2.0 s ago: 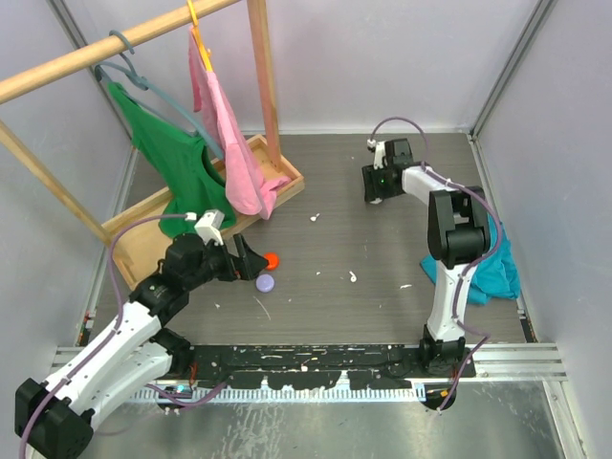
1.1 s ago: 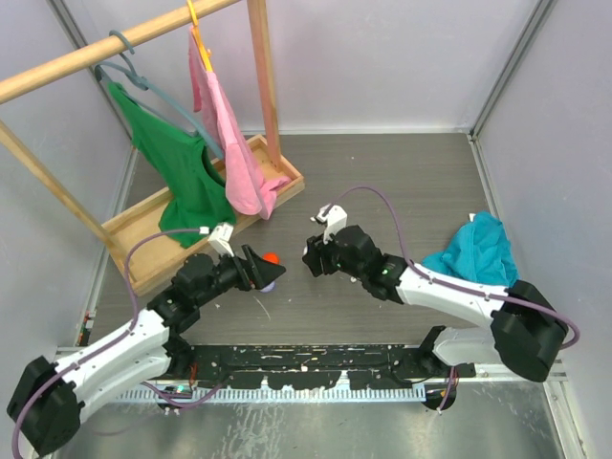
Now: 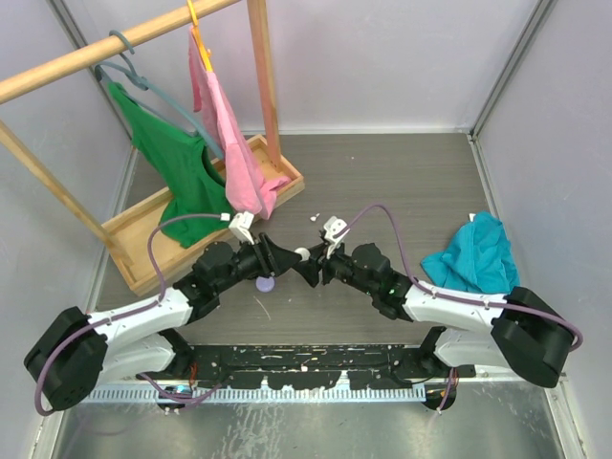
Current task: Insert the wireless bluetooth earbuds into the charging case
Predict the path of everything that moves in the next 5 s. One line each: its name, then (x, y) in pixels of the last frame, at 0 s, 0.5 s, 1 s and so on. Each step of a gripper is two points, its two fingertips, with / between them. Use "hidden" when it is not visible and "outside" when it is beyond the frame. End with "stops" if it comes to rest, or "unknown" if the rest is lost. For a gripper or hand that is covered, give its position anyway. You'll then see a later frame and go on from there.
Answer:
white charging case: (302, 254) (302, 254) (302, 268) (301, 276) (300, 278) (300, 276) (299, 277) (301, 268) stops
robot's left gripper: (291, 254)/(300, 255) (298, 257)/(302, 258) (300, 263)/(303, 268) (299, 273)/(300, 280) (301, 273)/(302, 280) (300, 273)/(301, 281) (300, 274)/(300, 281) (292, 262)/(297, 285) (292, 254)/(299, 277) (297, 259)/(300, 275) (299, 264)/(301, 276)
robot's right gripper: (293, 264)/(306, 251) (290, 270)/(307, 251) (310, 262)/(323, 233) (313, 283)/(316, 255) (305, 286)/(304, 266) (303, 281)/(302, 270) (303, 281)/(302, 273) (305, 271)/(306, 263) stops

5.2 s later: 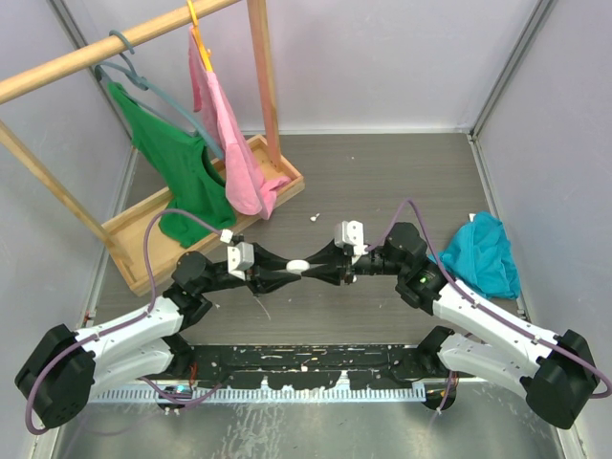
white charging case: (297, 266) (297, 267) (297, 268) (296, 269) (296, 269) (296, 267) (295, 260) (288, 249) (284, 243) stops
robot's left gripper: (300, 266)/(301, 275) (299, 267)/(300, 275) (300, 268)/(301, 277) (300, 266)/(301, 279) (301, 269)/(301, 278) (300, 269)/(301, 277) (298, 267)/(300, 275) (287, 252)/(291, 258) (282, 247)/(287, 253) stops
robot's right gripper: (302, 271)/(302, 262) (302, 272)/(302, 262) (301, 272)/(302, 263) (300, 272)/(300, 264) (300, 274)/(300, 264) (301, 267)/(304, 249) (298, 254)/(305, 235) (311, 219)/(326, 205) (306, 212)/(318, 201) (307, 225)/(317, 216) (305, 226)/(314, 217)

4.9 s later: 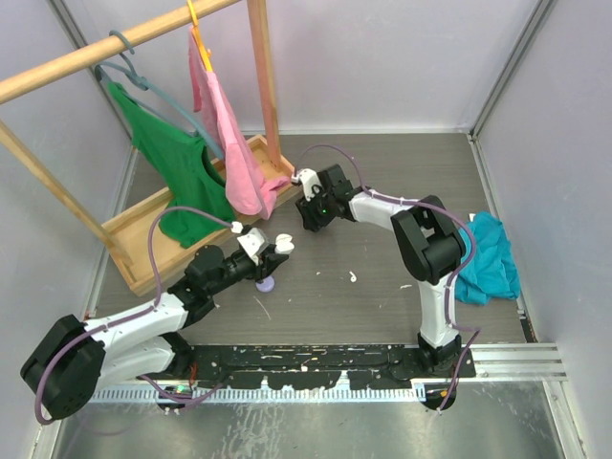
white charging case: (284, 244) (284, 244) (283, 243) (284, 249) (283, 258) (282, 264) stops
white earbud: hidden hidden hidden (332, 277) (332, 277) (332, 277) hidden hidden hidden (297, 263) (291, 263)
robot's left gripper: (282, 248)/(287, 254) (282, 248)/(287, 253) (282, 248)/(286, 253) (284, 255)/(287, 261) (282, 264)/(286, 272) (283, 268)/(285, 275) (283, 268)/(286, 276) (286, 271)/(288, 278) (289, 270)/(291, 278) stops
robot's right gripper: (306, 227)/(314, 218) (302, 218)/(312, 211) (308, 221)/(312, 218) (325, 264)/(329, 261) (328, 275)/(338, 269) (327, 274)/(335, 269) (329, 273)/(332, 271) (320, 253)/(324, 249) (311, 252)/(314, 247) (296, 265)/(298, 260) (288, 265)/(291, 259)

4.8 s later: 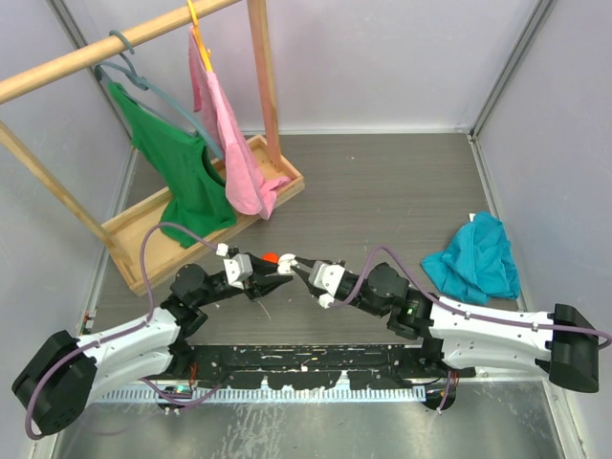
robot's right gripper: (291, 265)/(294, 259) (286, 265)/(289, 259) (286, 268)/(288, 262) (287, 275)/(290, 266) (287, 279)/(294, 260) (289, 273)/(302, 249) (298, 260)/(316, 238) (310, 244)/(332, 227) (337, 269)/(358, 262) (343, 283)/(361, 278) (355, 276)/(373, 273)

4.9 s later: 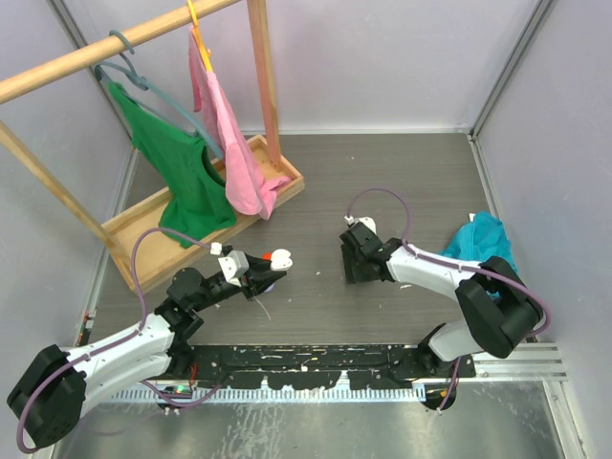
robot's right gripper: (353, 277)/(371, 274) (364, 271)/(377, 270) (354, 268)/(359, 268) (328, 281)/(338, 276) (336, 281)/(348, 275) (346, 276)/(359, 272) (336, 269)/(349, 264) (331, 274)/(344, 268) (335, 281)/(348, 275) (334, 278)/(344, 274) (332, 278)/(340, 275)

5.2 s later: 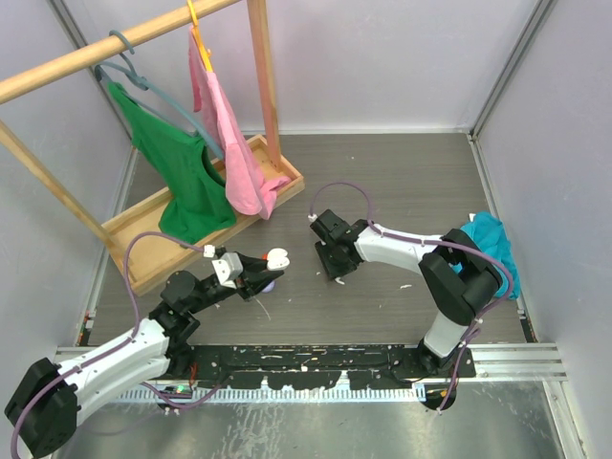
white charging case: (277, 259) (278, 259) (278, 260) (283, 260) (288, 258) (288, 254) (288, 252) (288, 250) (288, 244) stops
white earbud: (281, 262) (282, 262) (282, 263) (287, 263) (291, 261) hidden hidden hidden hidden (291, 242) (293, 244)
white earbud: (339, 280) (339, 281) (339, 283) hidden (302, 248) (291, 250) (285, 252) (285, 252) (287, 247) stops
robot's left gripper: (279, 262)/(282, 269) (279, 262)/(283, 270) (280, 263)/(283, 270) (282, 265)/(285, 273) (289, 260)/(291, 268) (293, 256)/(295, 263) (292, 255)/(295, 262) (291, 252)/(294, 260) (291, 247)/(294, 254) stops
robot's right gripper: (331, 278)/(340, 275) (332, 280)/(340, 276) (335, 279)/(340, 277) (319, 251)/(325, 248) (305, 246)/(310, 242) (287, 249)/(291, 243) (285, 251)/(289, 246) (287, 250)/(291, 245) (291, 245)/(295, 241) (290, 246)/(298, 240) (291, 252)/(306, 236)

